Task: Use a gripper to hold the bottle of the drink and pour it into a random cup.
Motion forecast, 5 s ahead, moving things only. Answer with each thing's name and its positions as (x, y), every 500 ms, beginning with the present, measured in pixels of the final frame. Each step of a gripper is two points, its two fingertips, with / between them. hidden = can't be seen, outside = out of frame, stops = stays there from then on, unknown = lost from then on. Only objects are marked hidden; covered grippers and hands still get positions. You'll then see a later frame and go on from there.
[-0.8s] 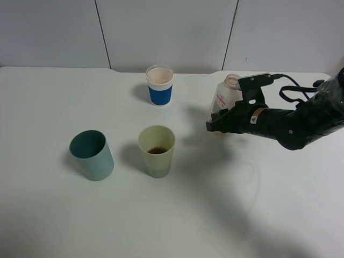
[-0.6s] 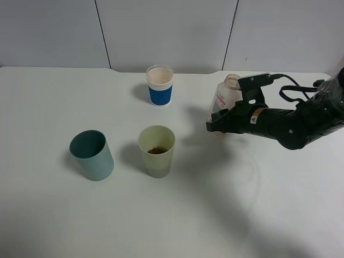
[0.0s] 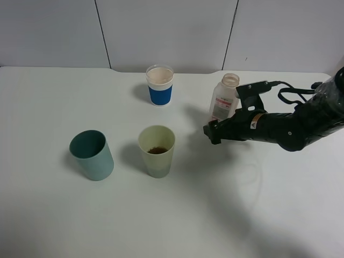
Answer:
black robot gripper: (214, 141)/(205, 129) (212, 137)/(203, 125) (227, 115)/(213, 100) (269, 95)/(250, 75) outside outside outside outside outside outside outside

